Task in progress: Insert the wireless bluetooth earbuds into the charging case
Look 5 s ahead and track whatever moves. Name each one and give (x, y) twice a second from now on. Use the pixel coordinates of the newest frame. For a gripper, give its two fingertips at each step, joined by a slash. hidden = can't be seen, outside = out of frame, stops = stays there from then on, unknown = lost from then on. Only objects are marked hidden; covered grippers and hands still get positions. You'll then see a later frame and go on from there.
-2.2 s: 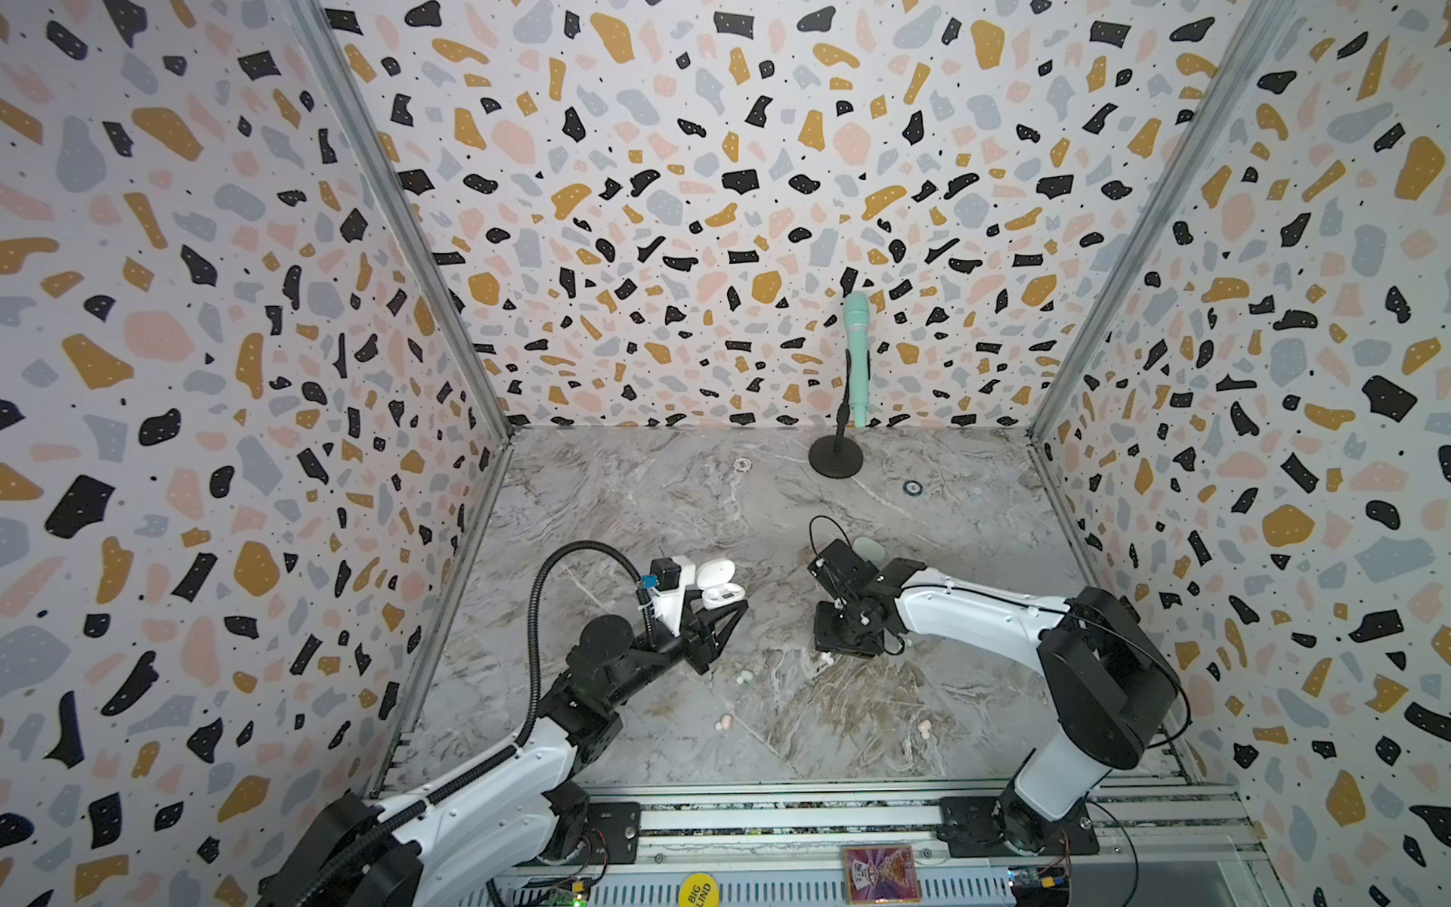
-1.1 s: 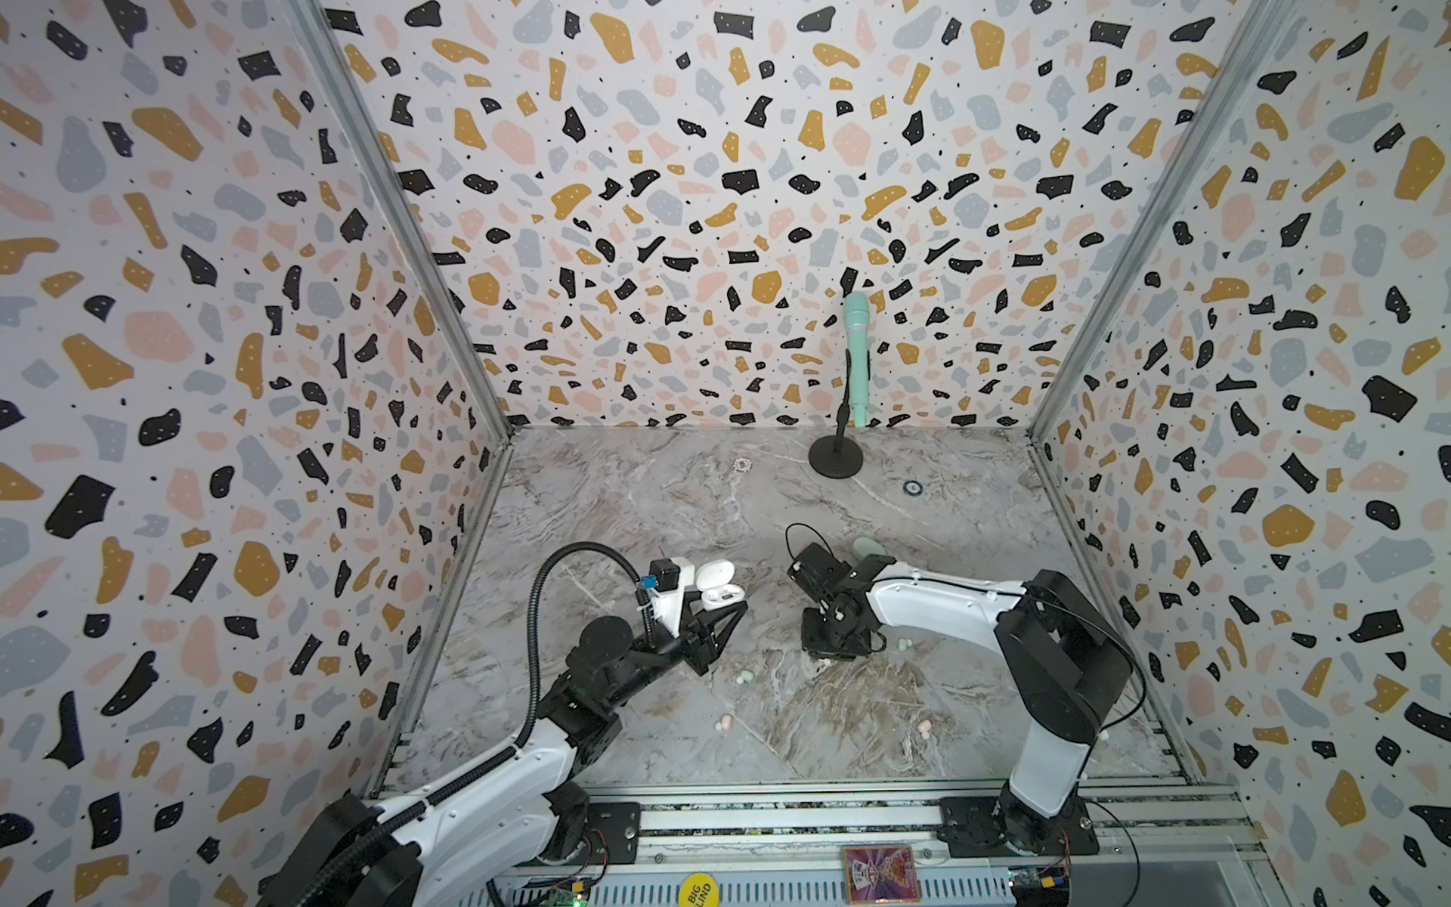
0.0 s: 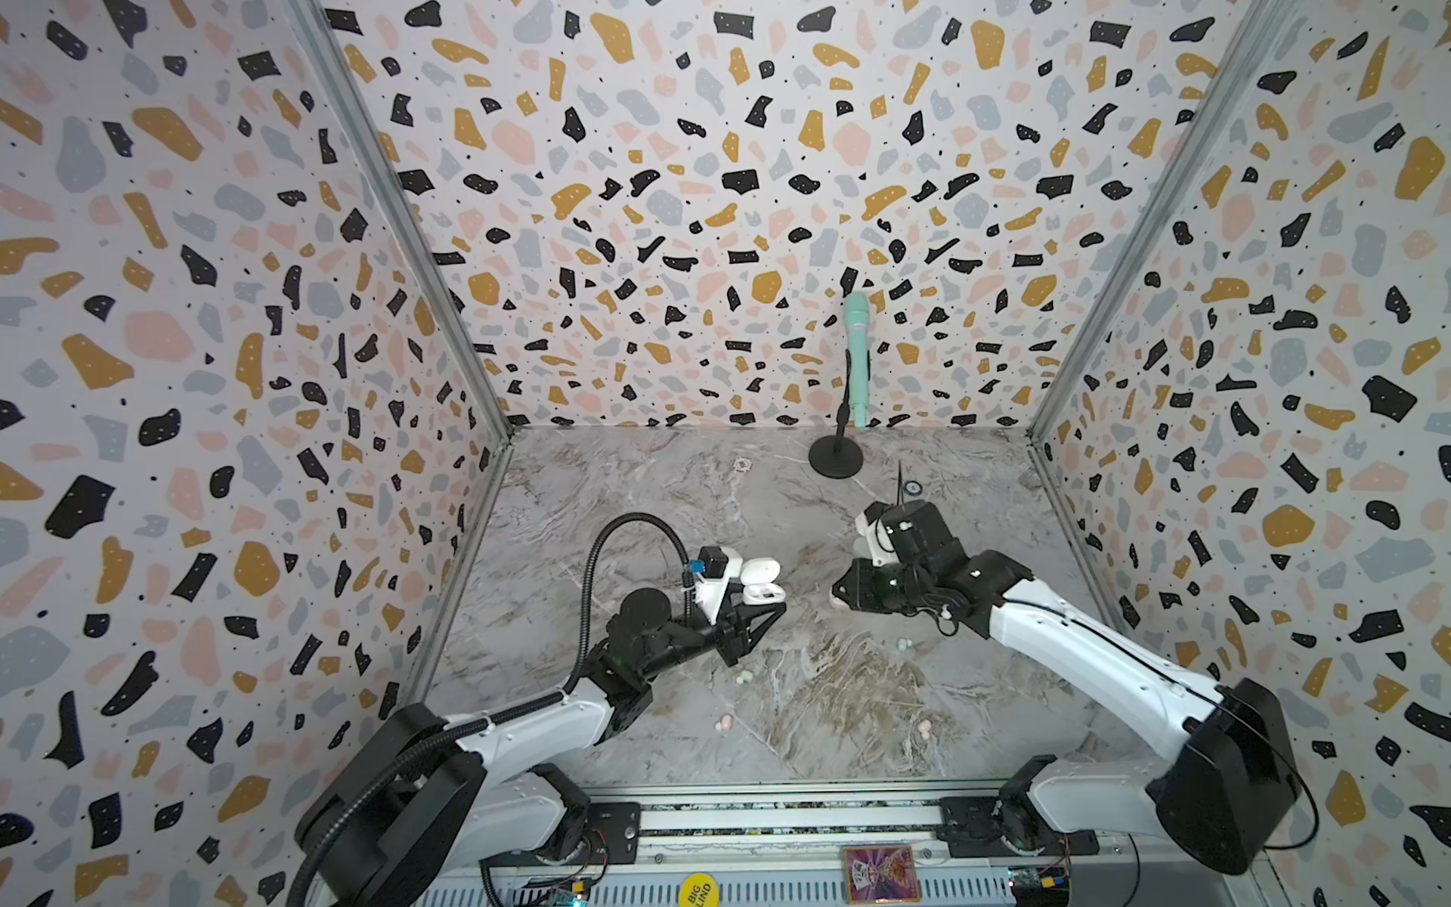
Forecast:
white charging case: (762, 583) (814, 578) (837, 582) (845, 586) (848, 590) (848, 590) (846, 585) (826, 582) (806, 579) (745, 540) (679, 511)
robot's left gripper: (770, 591)/(784, 608) (824, 585)/(833, 607) (852, 592)/(857, 615) (861, 595)/(865, 620) (862, 597)/(866, 623) (863, 598)/(867, 624) (862, 596)/(867, 621) (860, 593)/(866, 617) (831, 590)/(838, 613) (758, 544)/(772, 564) (685, 513)/(705, 524)
robot's right gripper: (834, 589)/(841, 590) (861, 562)/(865, 561) (858, 580)/(859, 579) (856, 587)/(858, 585) (858, 593)/(859, 591) (856, 594)/(858, 592) (851, 589)/(858, 586) (851, 583)/(865, 578) (861, 588)/(877, 580) (819, 661)/(842, 648) (752, 624)/(781, 615)

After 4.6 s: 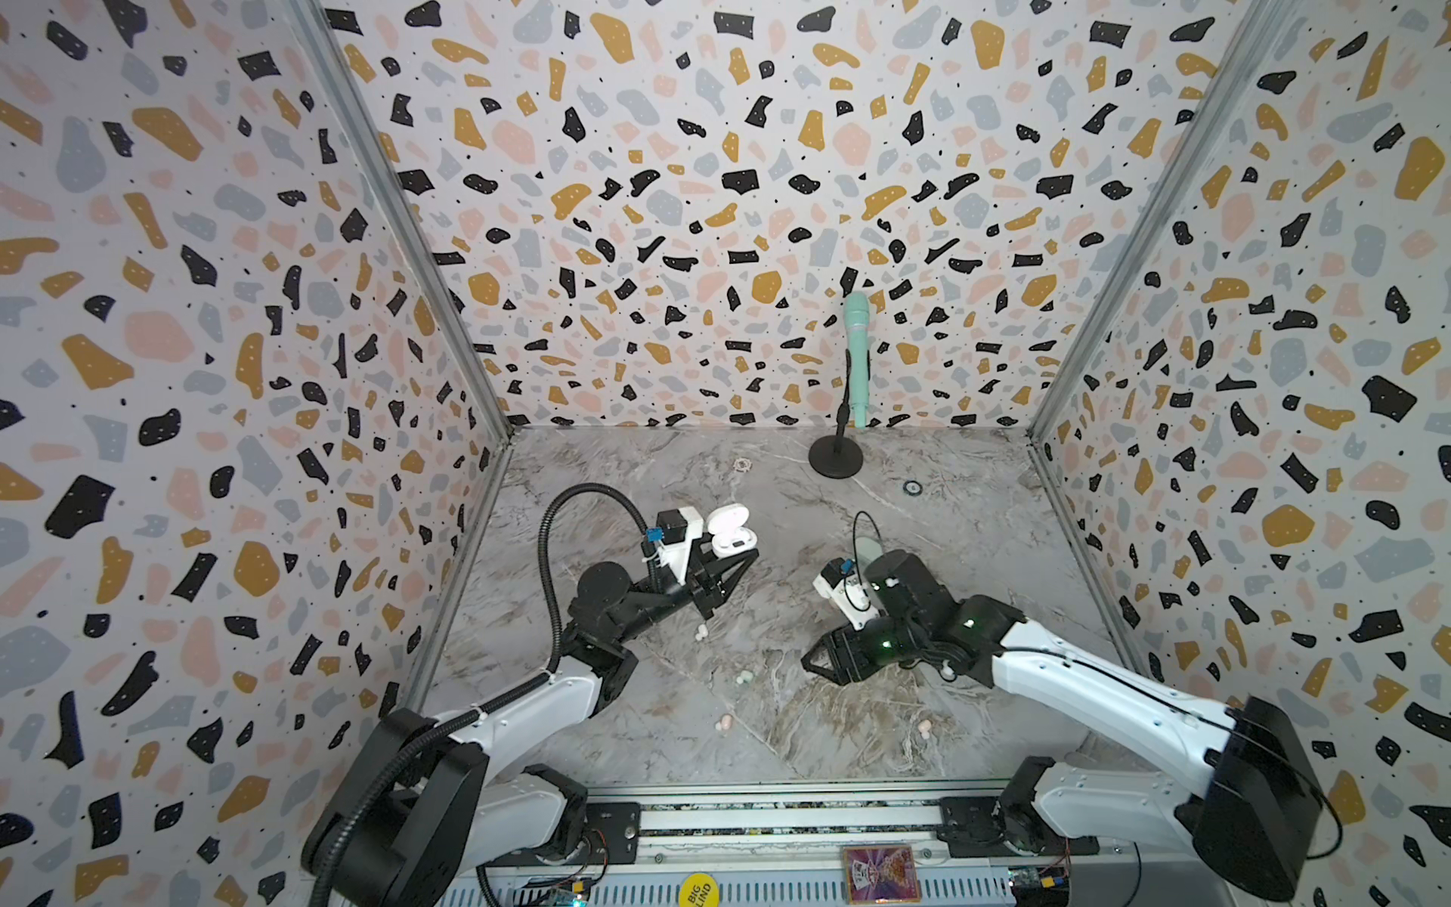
white charging case: (730, 531) (667, 506) (653, 507) (640, 508) (648, 513) (663, 520) (667, 522) (667, 523) (667, 523) (670, 527) (676, 533)
white earbud: (701, 630) (701, 630) hidden hidden (755, 660) hidden hidden hidden hidden hidden (755, 658)
robot's left gripper: (741, 534)/(756, 552) (674, 510)/(694, 520) (649, 507)/(670, 514) (642, 511)/(663, 517) (648, 515)/(669, 522) (675, 528)/(694, 536) (674, 527)/(693, 536) (674, 528)/(693, 536) (674, 529)/(694, 537) (682, 535)/(702, 544) (683, 539)/(703, 548)
robot's right gripper: (804, 662)/(829, 649) (739, 618)/(769, 610) (696, 619)/(732, 608) (696, 625)/(735, 609) (766, 630)/(808, 617) (747, 638)/(788, 624) (759, 670)/(799, 651) (766, 663)/(806, 642) (764, 648)/(803, 628) (765, 639)/(803, 626) (746, 640)/(771, 638)

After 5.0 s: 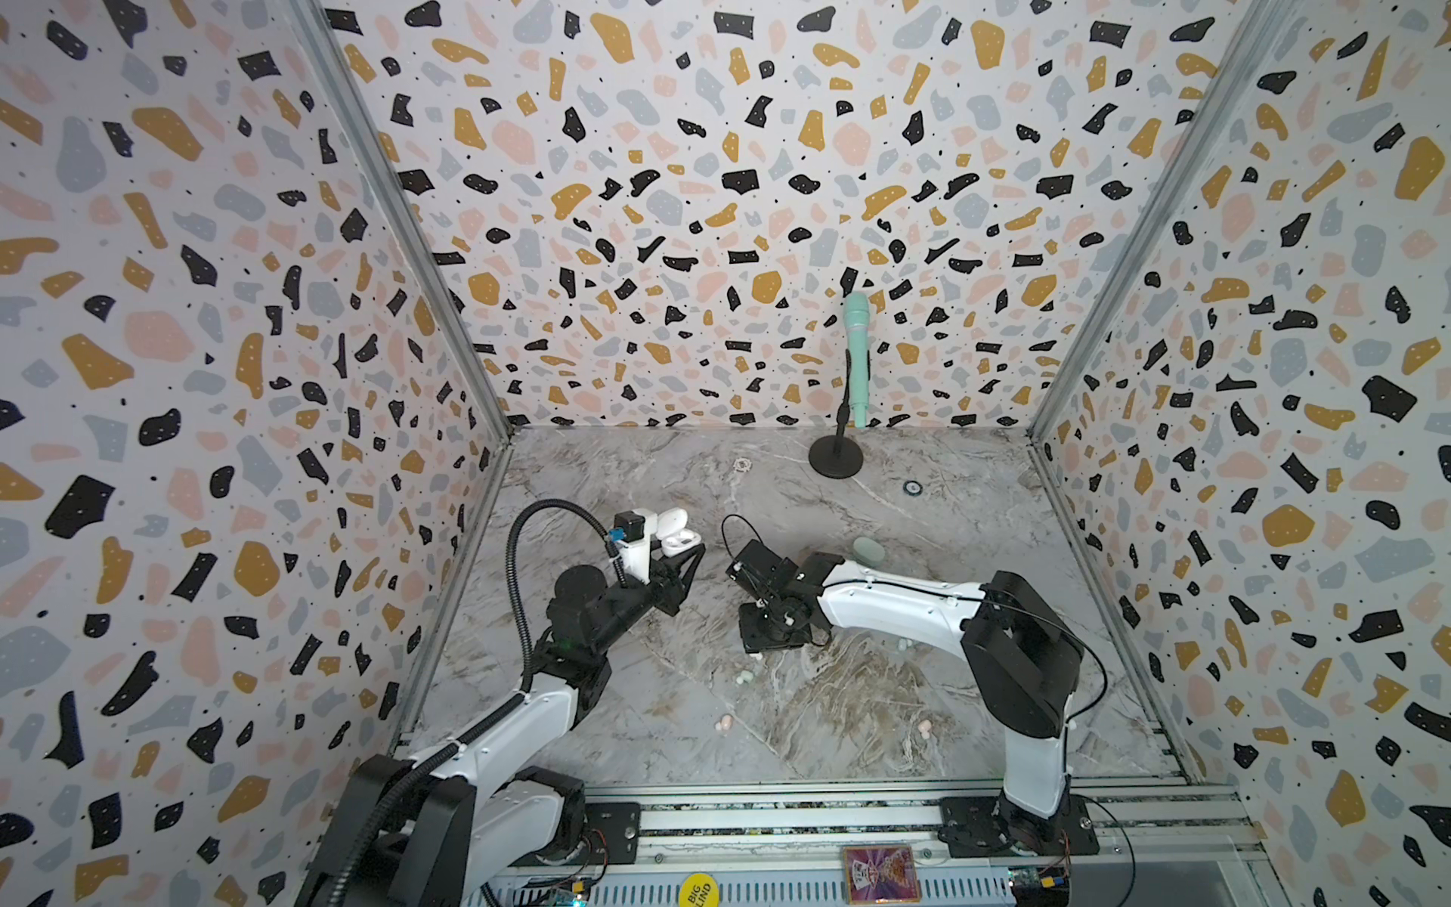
white charging case: (676, 533) (676, 533) (676, 533) (710, 546) (745, 559) (783, 567) (813, 571) (822, 578) stops
robot's left gripper: (683, 539)/(703, 548) (682, 541)/(702, 550) (682, 540)/(702, 549) (688, 543)/(707, 552) (733, 568)/(749, 582) (790, 569)/(803, 588) (828, 579)/(839, 602) stops
robot's right gripper: (746, 640)/(771, 638) (740, 643)/(758, 641) (745, 651)/(758, 649) (752, 650)/(760, 649) (785, 635)/(792, 635) (814, 598)/(820, 599) (822, 565)/(828, 566) (816, 574)/(822, 575) stops

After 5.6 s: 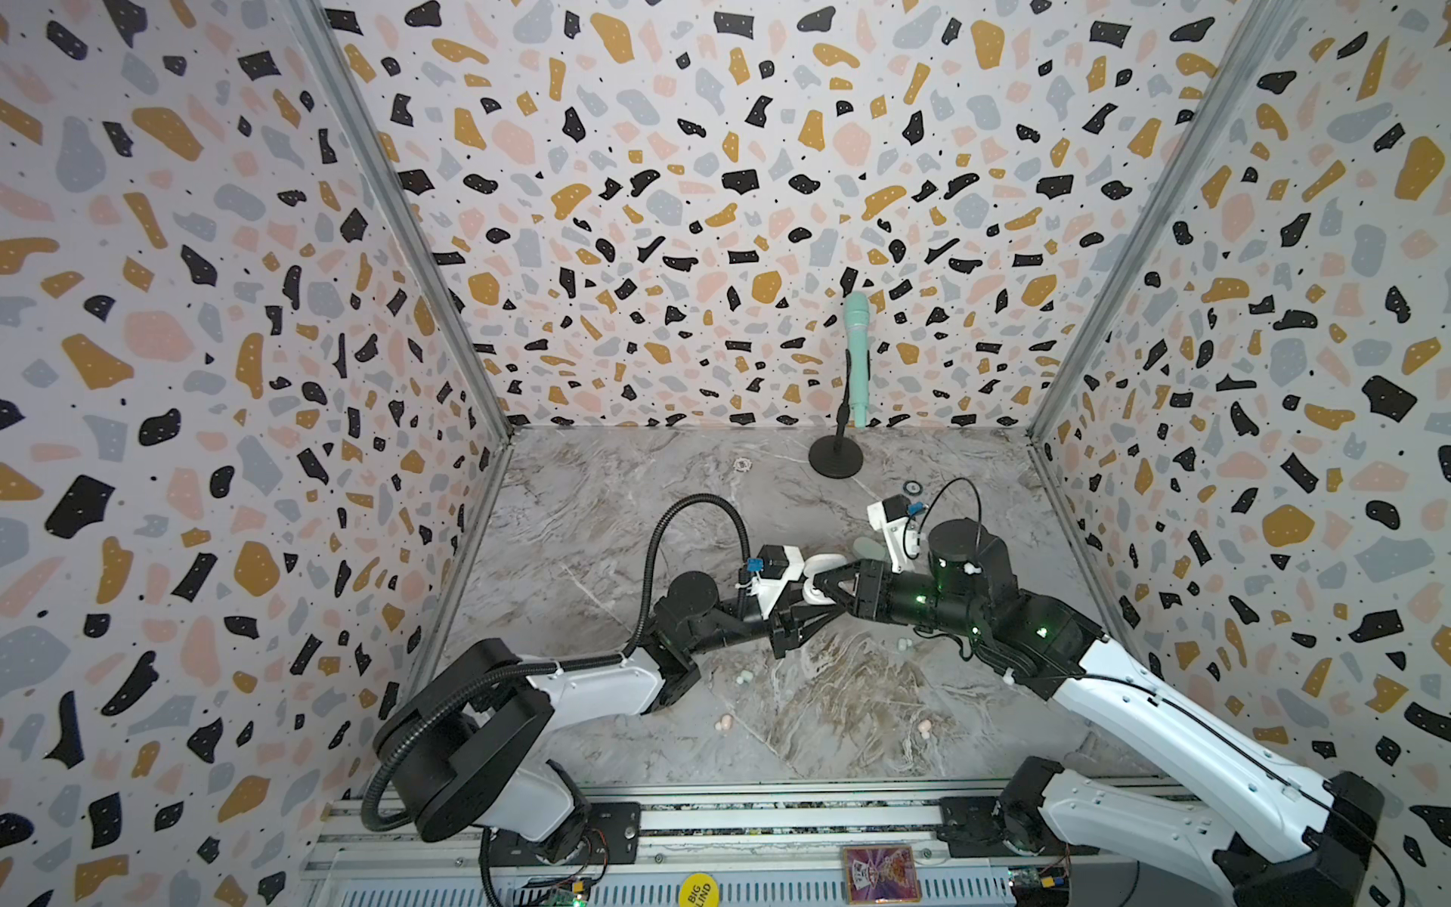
white charging case: (823, 578) (823, 576) (823, 576) (824, 580) hidden hidden hidden hidden (986, 630) stops
robot's left gripper: (833, 582)/(843, 606) (831, 578)/(842, 602) (831, 578)/(842, 602) (832, 578)/(843, 602) (833, 579)/(843, 603) (832, 581)/(843, 605) (831, 579)/(844, 607) (779, 563)/(822, 607) (724, 570)/(777, 595) (716, 575)/(770, 595) (711, 575)/(765, 592)
robot's right gripper: (816, 578)/(827, 582) (832, 557)/(858, 560) (813, 532)/(837, 533) (822, 555)/(838, 555) (817, 572)/(834, 571) (800, 596)/(835, 594) (802, 595)/(834, 593) (898, 585)/(931, 592) (965, 626)/(998, 640) (970, 634)/(1004, 648) (956, 606)/(1004, 621)

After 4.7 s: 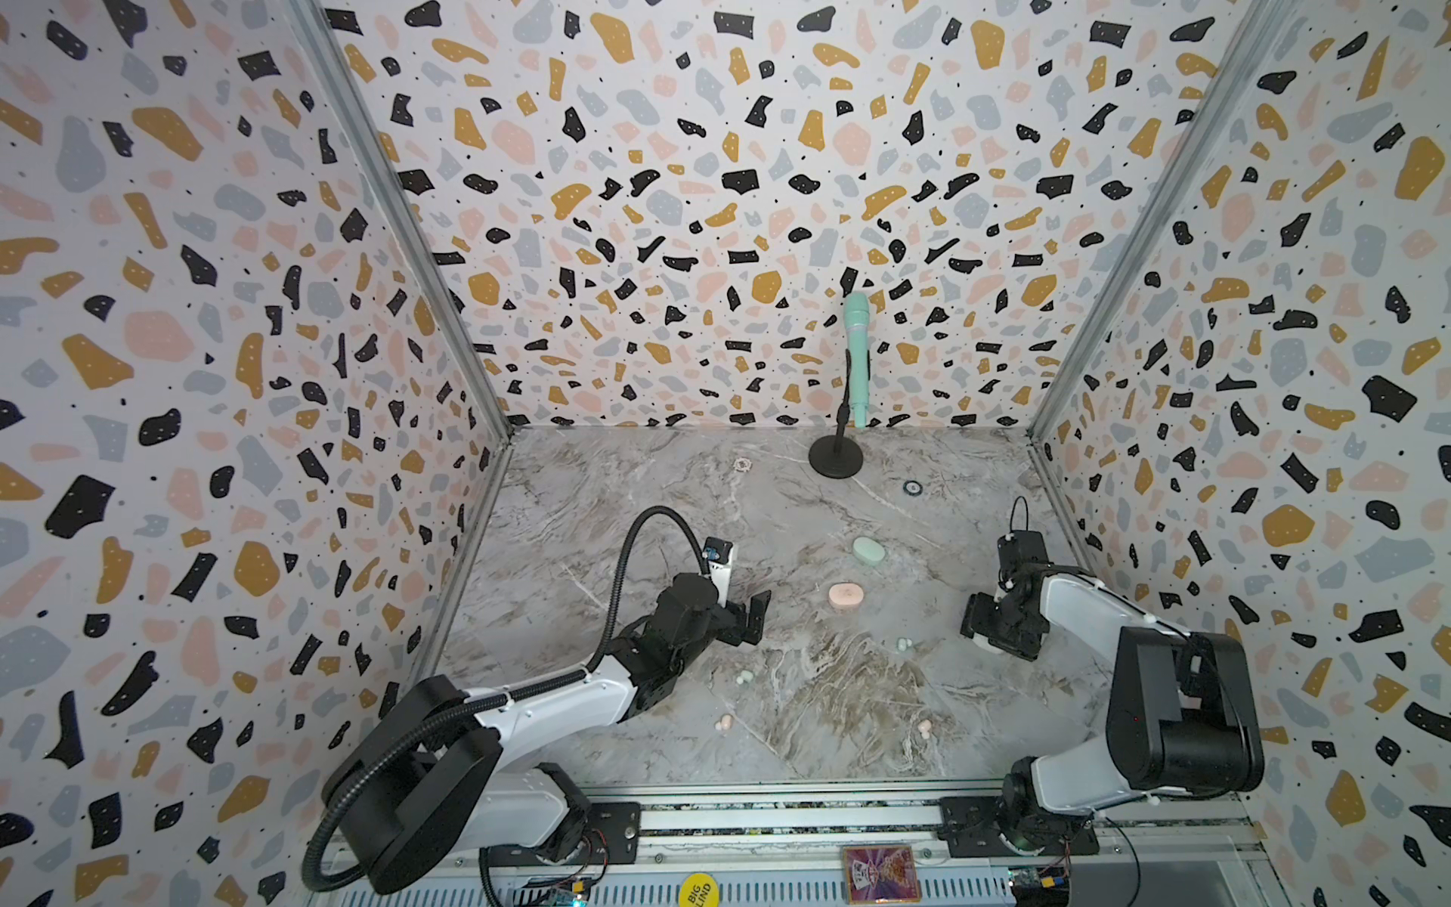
robot's right gripper: (966, 632)/(1006, 648) (923, 586)/(972, 596) (840, 598)/(885, 596) (822, 590)/(866, 586) stops

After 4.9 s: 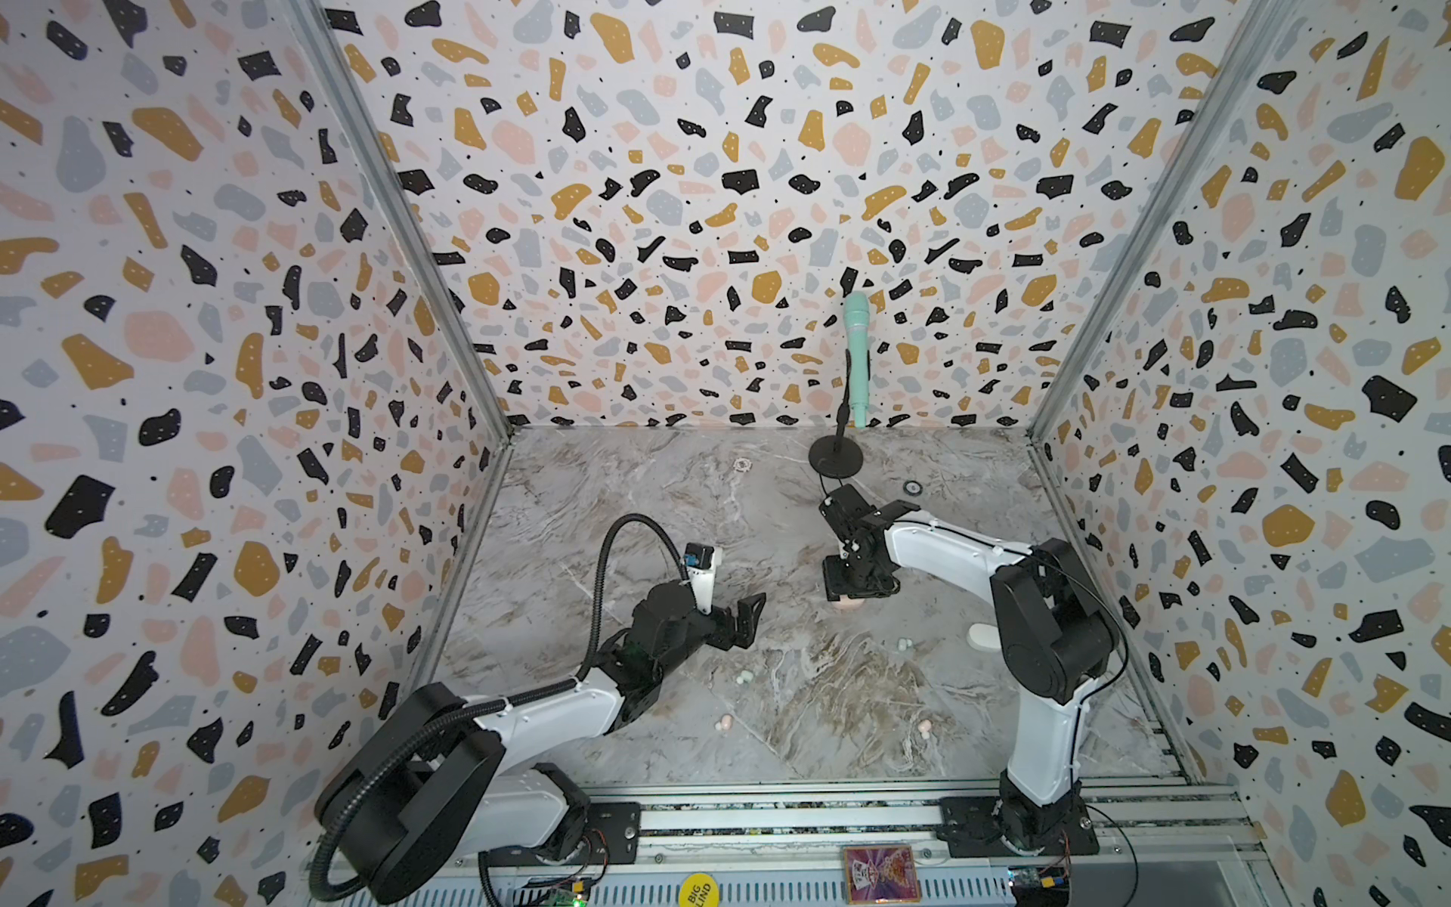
pink charging case: (846, 596) (846, 582) (846, 567) (846, 578) (846, 580) (846, 581) (846, 583) (846, 583) (846, 585) (842, 591) (838, 598)
robot's left gripper: (712, 581)/(763, 597) (728, 585)/(776, 607) (783, 566)/(821, 604) (831, 557)/(855, 607) (852, 571)/(866, 613) (854, 573)/(866, 611) (856, 576)/(864, 603) (856, 578)/(864, 603) (856, 584)/(864, 607) (853, 599)/(858, 623) (853, 608)/(856, 632)
robot's right gripper: (831, 595)/(863, 592) (832, 593)/(864, 590) (830, 564)/(863, 563) (830, 575)/(860, 573) (829, 575)/(859, 573) (829, 576)/(859, 574) (830, 578)/(860, 576) (830, 579)/(860, 577) (830, 567)/(869, 564) (849, 610)/(880, 588) (840, 617)/(866, 588)

